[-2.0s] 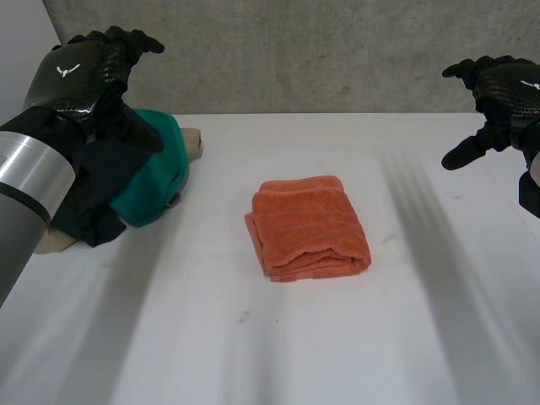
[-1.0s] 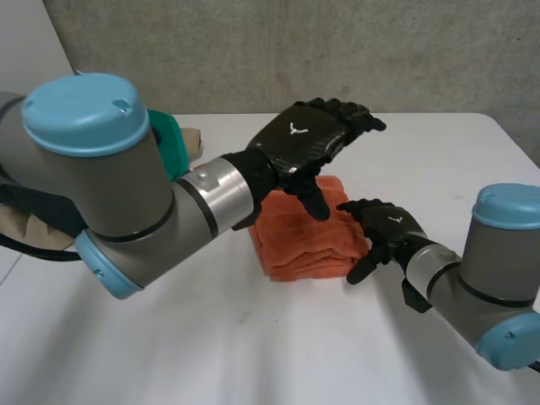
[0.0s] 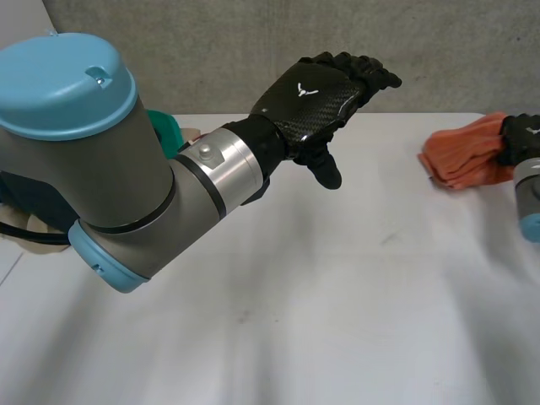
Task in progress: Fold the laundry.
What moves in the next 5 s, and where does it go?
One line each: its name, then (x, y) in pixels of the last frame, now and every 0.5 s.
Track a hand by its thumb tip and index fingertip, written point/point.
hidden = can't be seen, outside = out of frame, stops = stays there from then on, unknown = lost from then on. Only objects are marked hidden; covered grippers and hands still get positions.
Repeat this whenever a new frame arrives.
folded orange towel: (474, 152) (492, 165) stops
dark navy shorts: (80, 181) (80, 181) (92, 182) (154, 184) (215, 186) (257, 223) (288, 241) (284, 238) (251, 241) (257, 241) (260, 249)
left robot hand: (335, 186)/(400, 84) (321, 176)/(380, 73) (262, 112)/(291, 9) (291, 126)/(314, 56) (319, 139)/(336, 103) (267, 239)/(283, 184) (240, 262)/(255, 205) (235, 195)/(247, 160) (208, 167)/(216, 148) (221, 253)/(236, 198) (255, 304)/(268, 270)
right robot hand: (498, 160)/(501, 133) (509, 167)/(520, 114) (476, 161)/(459, 85) (463, 196)/(440, 119) (451, 232)/(422, 152) (426, 256)/(389, 184) (411, 241)/(378, 188) (392, 200)/(375, 170) (350, 211)/(332, 184) (356, 205)/(339, 178) (356, 215)/(341, 187)

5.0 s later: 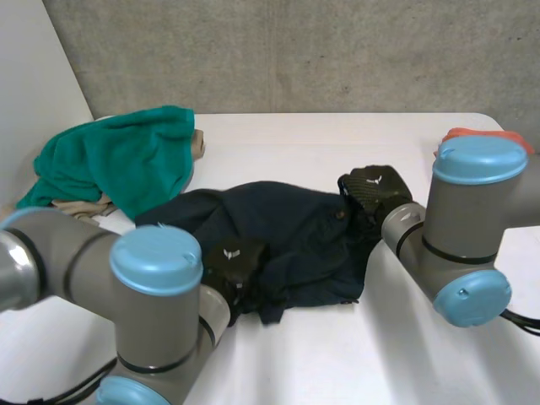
dark navy shorts: (260, 249) (271, 187) (286, 171) (292, 208) (294, 216) (294, 208) (294, 220) (294, 246) (292, 245) (288, 241) (304, 253)
left robot hand: (255, 304)/(268, 270) (167, 127)/(182, 100) outside (218, 126)/(226, 62) (210, 256)/(223, 198) (198, 257)/(212, 210) (200, 227)/(219, 181) (210, 246)/(232, 195) (203, 292)/(221, 242) (197, 266)/(217, 219) (220, 337)/(240, 283)
right robot hand: (356, 215)/(341, 187) (414, 127)/(387, 92) (439, 97)/(415, 43) (393, 184)/(380, 116) (389, 271)/(369, 215) (401, 259)/(378, 213) (411, 224)/(389, 173) (408, 234)/(387, 174) (396, 288)/(370, 242) (407, 249)/(384, 211) (414, 247)/(390, 211)

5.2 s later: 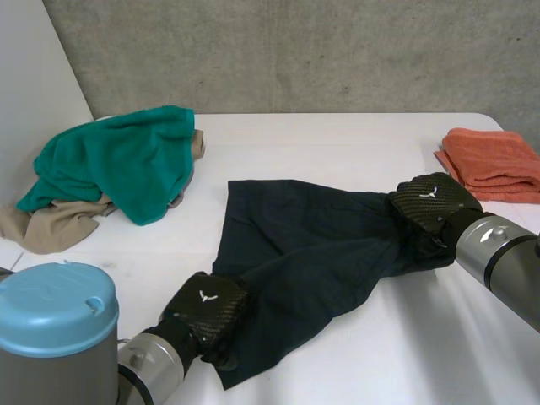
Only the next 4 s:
dark navy shorts: (310, 257) (310, 257) (310, 257) (317, 244) (327, 222) (332, 191) (342, 162) (340, 137) (336, 165)
left robot hand: (229, 365)/(250, 308) (236, 374)/(259, 315) (242, 382)/(268, 322) (232, 331)/(256, 277) (211, 239)/(229, 197) (185, 140)/(197, 117) (198, 103)/(210, 85) (202, 146)/(208, 120) (275, 280)/(267, 219)
right robot hand: (418, 246)/(393, 211) (419, 246)/(394, 210) (420, 245)/(395, 210) (426, 235)/(402, 201) (437, 218)/(414, 188) (467, 163)/(442, 132) (439, 111)/(420, 80) (407, 92)/(388, 58) (375, 122)/(351, 89)

